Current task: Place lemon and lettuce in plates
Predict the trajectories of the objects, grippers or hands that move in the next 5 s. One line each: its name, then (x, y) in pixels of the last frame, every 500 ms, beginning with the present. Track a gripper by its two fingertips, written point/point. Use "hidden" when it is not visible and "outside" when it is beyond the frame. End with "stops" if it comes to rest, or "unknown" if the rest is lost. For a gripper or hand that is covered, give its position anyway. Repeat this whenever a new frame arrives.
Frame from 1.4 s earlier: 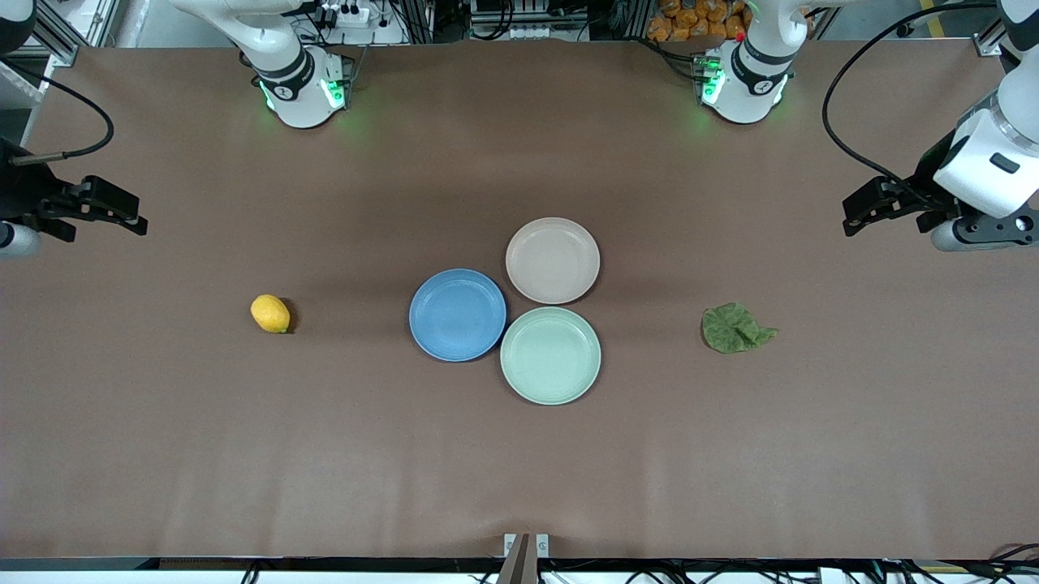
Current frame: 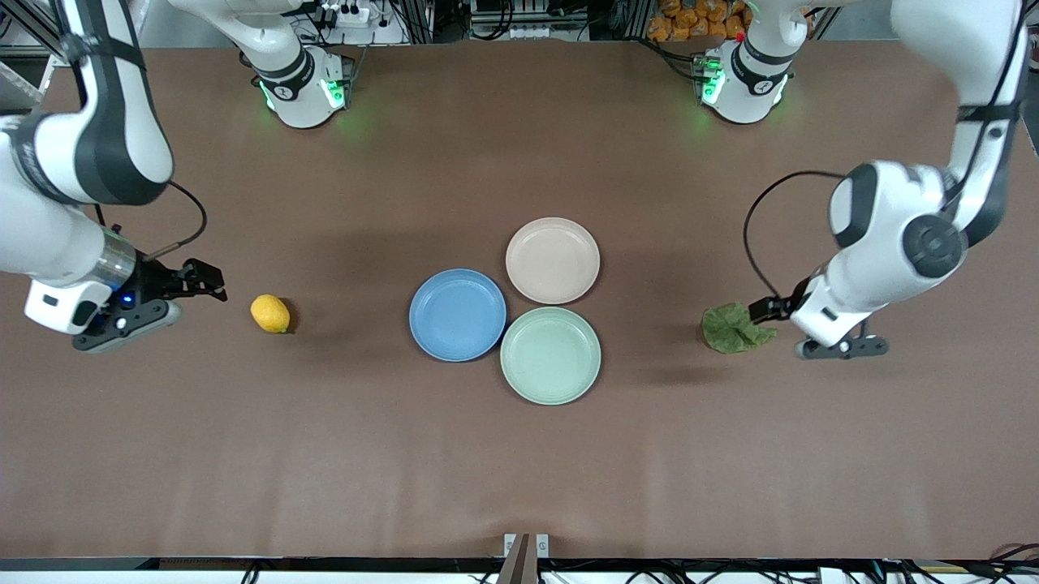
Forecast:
yellow lemon: (271, 313) (271, 313) (271, 313) (271, 314) (271, 316) (271, 318) (270, 320) (280, 326) (340, 329) (431, 313) (462, 309)
green lettuce leaf: (737, 329) (737, 329) (737, 329) (739, 331) (734, 331) (719, 328) hidden hidden (547, 271) stops
robot's left gripper: (757, 321)/(804, 319) (723, 341)/(765, 339) (724, 338)/(763, 339) (732, 340)/(747, 340) (745, 345)/(746, 345) (689, 329)/(690, 329) (602, 296)/(603, 296) (544, 274)/(553, 271) (544, 305)/(582, 288) (616, 325)/(664, 310) (712, 324)/(766, 312)
robot's right gripper: (172, 318)/(223, 296) (179, 326)/(225, 304) (211, 330)/(253, 308) (233, 332)/(273, 311) (236, 330)/(276, 309) (247, 326)/(286, 307) (258, 324)/(285, 309) (255, 326)/(280, 313) (335, 330)/(364, 321) (424, 317)/(452, 313) (451, 311)/(479, 309)

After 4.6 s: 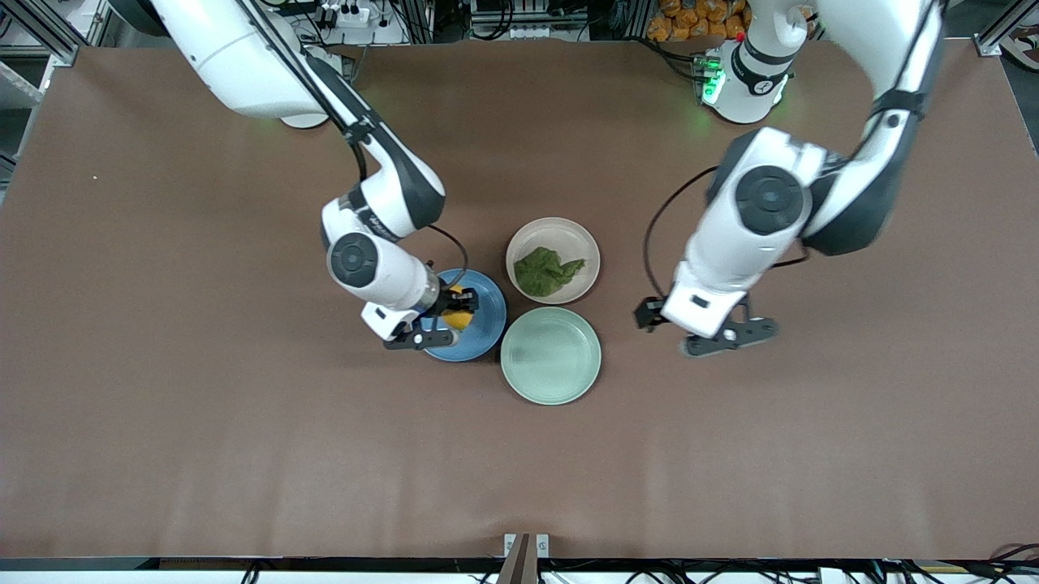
robot's left gripper: (649, 327)/(700, 315) (730, 319)/(786, 306) (777, 301)/(838, 286) (807, 284)/(871, 271) (851, 258)/(918, 253) (878, 236)/(947, 232) (876, 229)/(945, 226) stops
robot's right gripper: (442, 311)/(470, 308) (451, 311)/(478, 310) (429, 322)/(472, 319) (314, 329)/(362, 321) (199, 316)/(253, 304) (97, 254)/(167, 243) (100, 244)/(171, 239) stops

